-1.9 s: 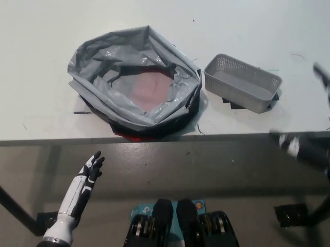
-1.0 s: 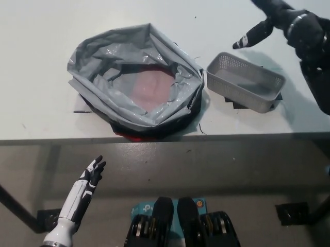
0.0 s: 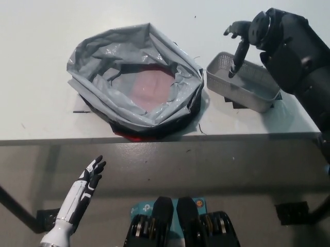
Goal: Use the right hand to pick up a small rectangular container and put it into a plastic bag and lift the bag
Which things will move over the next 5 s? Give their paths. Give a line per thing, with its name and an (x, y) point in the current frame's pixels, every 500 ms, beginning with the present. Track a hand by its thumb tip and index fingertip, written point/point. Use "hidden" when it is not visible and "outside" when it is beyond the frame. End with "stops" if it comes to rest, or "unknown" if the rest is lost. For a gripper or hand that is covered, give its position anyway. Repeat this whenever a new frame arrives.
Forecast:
grey perforated rectangular container: (245, 82) (245, 82) (245, 82) (243, 83) (240, 82) (241, 75) (236, 34) (220, 0) (153, 0) (103, 8) (117, 62)
left hand: (98, 175)/(101, 156) (98, 175)/(102, 156) (99, 175)/(102, 156) (100, 175)/(103, 156) (100, 173)/(103, 154) (100, 173)/(103, 155) (99, 172)/(102, 153) (99, 172)/(102, 153) (101, 173)/(104, 154) (104, 173)/(107, 154) (105, 171)/(109, 153)
right hand: (230, 77)/(224, 34) (240, 84)/(237, 44) (245, 95)/(241, 57) (246, 102)/(246, 62) (241, 98)/(244, 62) (236, 88)/(250, 56) (228, 49)/(250, 16) (214, 0)/(235, 0) (154, 0)/(172, 0) (96, 27)/(113, 0) (117, 83)/(125, 42)

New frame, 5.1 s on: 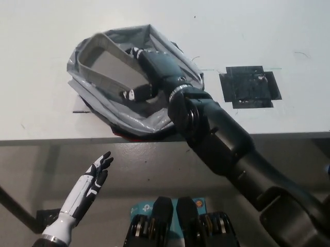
grey perforated rectangular container: (120, 73) (129, 79) (133, 84) (133, 84) (133, 84) (133, 84) (133, 83) (136, 82) (138, 83) (136, 83) (125, 83)
left hand: (106, 171)/(109, 152) (106, 170)/(110, 151) (107, 168)/(110, 149) (107, 168)/(110, 149) (107, 168)/(111, 149) (107, 168)/(111, 149) (107, 168)/(111, 149) (108, 169)/(111, 150) (109, 169)/(111, 148) (108, 163)/(111, 144) (108, 163)/(111, 145)
right hand: (121, 95)/(127, 50) (135, 103)/(130, 54) (129, 105)/(121, 52) (112, 63)/(111, 0) (142, 56)/(146, 4) (162, 80)/(166, 23) (172, 86)/(180, 36) (180, 70)/(195, 34) (190, 57)/(201, 52) (188, 56)/(197, 52) (177, 49)/(177, 45)

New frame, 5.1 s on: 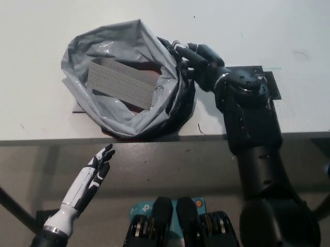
grey perforated rectangular container: (123, 83) (118, 83) (126, 84) (126, 84) (127, 84) (128, 84) (130, 85) (136, 84) (142, 83) (142, 82) (138, 79)
grey and black plastic bag: (129, 81) (127, 81) (129, 84) (129, 84) (129, 84) (129, 87) (129, 87) (135, 85) (142, 85) (144, 86) (138, 79)
left hand: (108, 163)/(111, 145) (108, 165)/(111, 146) (108, 164)/(112, 145) (109, 165)/(113, 146) (109, 165)/(113, 147) (110, 166)/(113, 147) (111, 167)/(113, 147) (110, 165)/(113, 146) (111, 162)/(113, 142) (113, 158)/(115, 137) (112, 155)/(115, 135)
right hand: (175, 47)/(173, 43) (169, 20)/(158, 28) (144, 0)/(151, 0) (143, 9)/(158, 1) (138, 51)/(161, 12) (145, 90)/(159, 49) (158, 101)/(167, 57) (176, 85)/(189, 41) (196, 77)/(208, 51) (202, 85)/(211, 68) (198, 65)/(204, 56)

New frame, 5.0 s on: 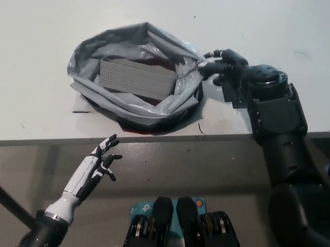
grey perforated rectangular container: (138, 79) (143, 72) (149, 58) (154, 31) hidden (44, 3) (64, 27) (97, 69) (115, 52) (131, 43) (146, 46)
grey and black plastic bag: (138, 79) (145, 65) (154, 51) (162, 23) (131, 0) (85, 8) (81, 33) (109, 67) (122, 58) (137, 43) (153, 43)
left hand: (112, 155)/(115, 135) (113, 156)/(115, 135) (113, 157)/(116, 137) (114, 158)/(116, 138) (114, 158)/(118, 139) (117, 158)/(120, 137) (122, 155)/(123, 133) (128, 151)/(126, 129) (130, 151)/(130, 128) (133, 153)/(131, 129) (133, 153)/(133, 130)
right hand: (198, 65)/(204, 56) (196, 33)/(200, 26) (193, 17)/(197, 12) (178, 0)/(183, 0) outside outside outside (101, 54)/(103, 64) (114, 36)/(118, 31) outside outside

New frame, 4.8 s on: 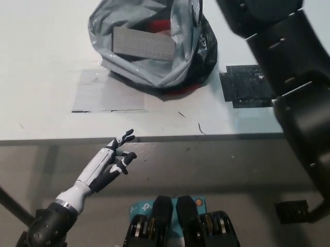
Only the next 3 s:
left hand: (134, 153)/(133, 130) (133, 152)/(134, 131) (128, 151)/(132, 133) (116, 146)/(121, 128) (109, 171)/(115, 154) (105, 183)/(111, 164) (103, 183)/(110, 163)
right hand: outside outside (236, 55)/(268, 0) (254, 192)/(285, 112) (246, 209)/(276, 147) (241, 221)/(269, 166) (239, 225)/(266, 169)

